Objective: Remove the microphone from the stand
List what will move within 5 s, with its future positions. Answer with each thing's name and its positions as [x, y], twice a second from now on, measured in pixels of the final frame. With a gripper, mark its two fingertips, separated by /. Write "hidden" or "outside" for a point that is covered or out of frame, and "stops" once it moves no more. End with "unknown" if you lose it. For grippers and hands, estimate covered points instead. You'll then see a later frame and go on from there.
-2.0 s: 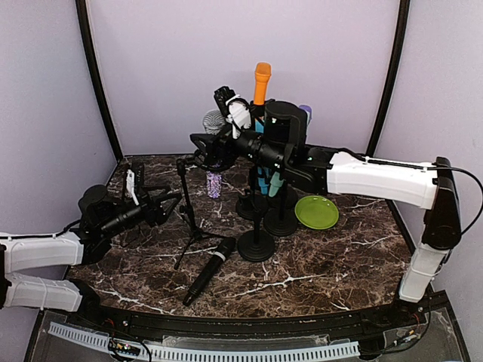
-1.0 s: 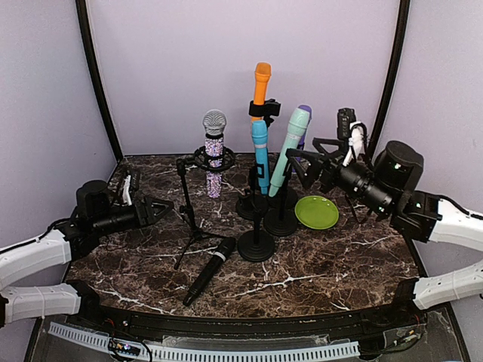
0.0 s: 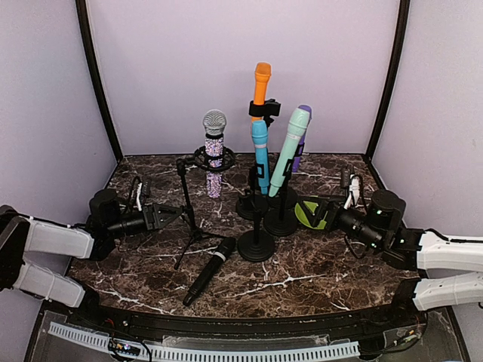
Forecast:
robot's left gripper: [178, 213]/[181, 211] [179, 208]/[182, 207] [180, 207]/[183, 206] [181, 206]/[182, 205] [179, 206]/[181, 204] [171, 206]/[178, 203] [164, 201]/[174, 199] [171, 208]/[177, 210] [179, 213]/[181, 215] [178, 216]/[180, 217] [181, 220]/[183, 221]
robot's right gripper: [299, 198]/[319, 197] [300, 197]/[317, 195] [299, 198]/[316, 196] [299, 198]/[316, 196] [288, 191]/[307, 186] [239, 152]/[267, 143] [195, 133]/[222, 125] [198, 135]/[210, 130] [194, 142]/[202, 134] stops

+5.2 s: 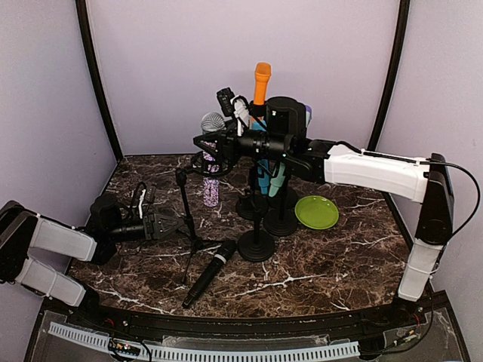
glittery microphone with silver head: [212, 158] [213, 159] [214, 160] [216, 162] [218, 163] [220, 164] [220, 164] [220, 164] [220, 165] [222, 165] [225, 166]
robot's left gripper: [182, 221]/[183, 221] [183, 222]/[183, 221] [183, 223]/[183, 220] [180, 221]/[182, 212] [158, 198]/[170, 193] [164, 200]/[173, 216] [177, 210]/[183, 232] [183, 215]/[186, 230] [185, 218]/[187, 227] stops
robot's right gripper: [195, 142]/[203, 135] [196, 145]/[204, 136] [195, 146]/[203, 138] [197, 148]/[206, 139] [200, 148]/[208, 140] [203, 149]/[211, 140] [203, 150]/[210, 141] [203, 150]/[210, 141] [204, 150]/[211, 141] [205, 151]/[212, 142] [208, 152]/[215, 143]

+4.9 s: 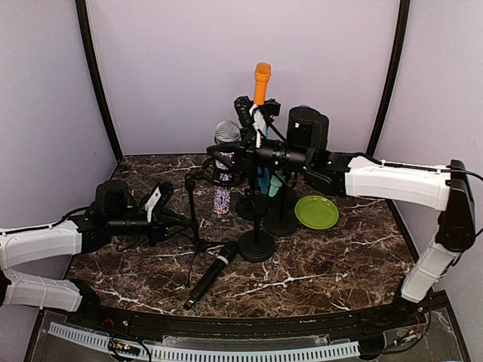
black microphone: [212, 275] [212, 275] [212, 275] [214, 276] [217, 278] [217, 278] [217, 278] [217, 278] [217, 278] [218, 279] [221, 281]
robot's left gripper: [185, 220]/[187, 225] [184, 224]/[186, 227] [183, 226]/[185, 228] [187, 230]/[188, 229] [188, 229]/[190, 227] [173, 203]/[180, 209] [187, 218]/[191, 233] [188, 221]/[192, 235] [190, 227]/[192, 236] [190, 229]/[193, 235] [194, 232]/[196, 237]

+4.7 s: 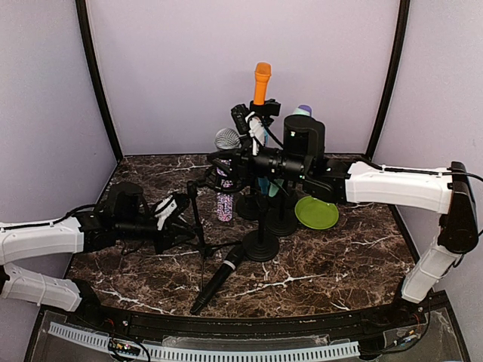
glittery microphone with silver head: [226, 173] [225, 176] [224, 177] [223, 178] [223, 192] [225, 211] [224, 213] [224, 212] [224, 211] [225, 211] [230, 211]
black tripod stand with ring mount: [208, 222] [209, 227] [208, 228] [207, 229] [208, 234] [209, 241] stops
robot's left gripper: [192, 229]/[194, 235] [194, 236]/[197, 240] [191, 238]/[192, 240] [192, 239]/[193, 240] [189, 234]/[191, 237] [174, 215]/[180, 223] [179, 200]/[184, 214] [194, 214]/[201, 233] [199, 214]/[207, 231] [202, 217]/[206, 227] [204, 216]/[207, 227]
robot's right gripper: [209, 157]/[217, 149] [209, 159]/[217, 150] [206, 161]/[214, 152] [203, 165]/[211, 155] [202, 166]/[211, 156] [198, 166]/[214, 148] [205, 164]/[228, 144] [210, 174]/[238, 158] [209, 187]/[238, 173] [211, 190]/[230, 180] [213, 189]/[226, 181]

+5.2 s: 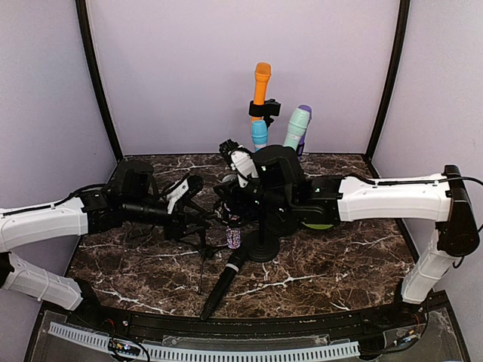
glittery microphone with silver head: [232, 211] [235, 211] [236, 201] [238, 176] [259, 159] [286, 185] [291, 241] [268, 266] [251, 279] [244, 279] [241, 279]
robot's left gripper: [206, 215]/[209, 226] [208, 216]/[211, 227] [208, 215]/[211, 226] [207, 214]/[210, 225] [206, 212]/[209, 224] [197, 184]/[210, 210] [179, 157]/[199, 167] [169, 164]/[190, 176] [166, 161]/[188, 174] stops
robot's right gripper: [214, 190]/[228, 181] [217, 188]/[231, 179] [217, 181]/[230, 172] [222, 146]/[238, 138] [252, 110]/[267, 106] [290, 141]/[303, 138] [299, 216]/[311, 215] [283, 236]/[293, 241] [259, 246]/[269, 254] [256, 252]/[271, 264] [259, 246]/[277, 260]

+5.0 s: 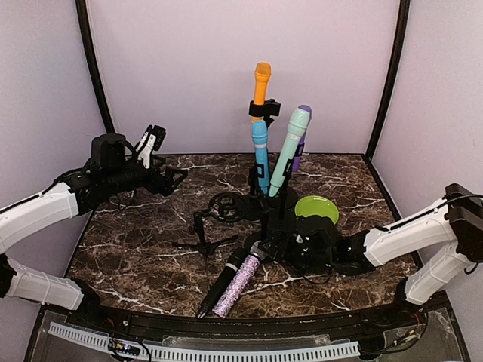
mint green microphone: [290, 151] [290, 151] [290, 151] [290, 151] [289, 150] [290, 149] [295, 140] [311, 119] [325, 113] [333, 109] [332, 109]
black round-base stand: [281, 205] [281, 205] [281, 205] [281, 205] [281, 205] [283, 205] [288, 199] [293, 184] [300, 183] stops
robot's left gripper: [165, 161]/[187, 173] [160, 159]/[183, 171] [165, 157]/[184, 170] [195, 157]/[210, 175] [195, 158]/[210, 177] [194, 158]/[210, 178] [194, 159]/[210, 179] [215, 154]/[230, 176] [272, 156]/[287, 177] [291, 156]/[306, 173] [297, 160]/[309, 173]
robot's right gripper: [259, 245]/[278, 260] [285, 210]/[308, 223] [294, 174]/[314, 175] [291, 180]/[306, 176] [283, 185]/[294, 181] [278, 176]/[283, 174] [285, 168]/[291, 166] [297, 148]/[302, 146] [314, 137]/[319, 136] [312, 141]/[316, 141] [311, 142]/[315, 141]

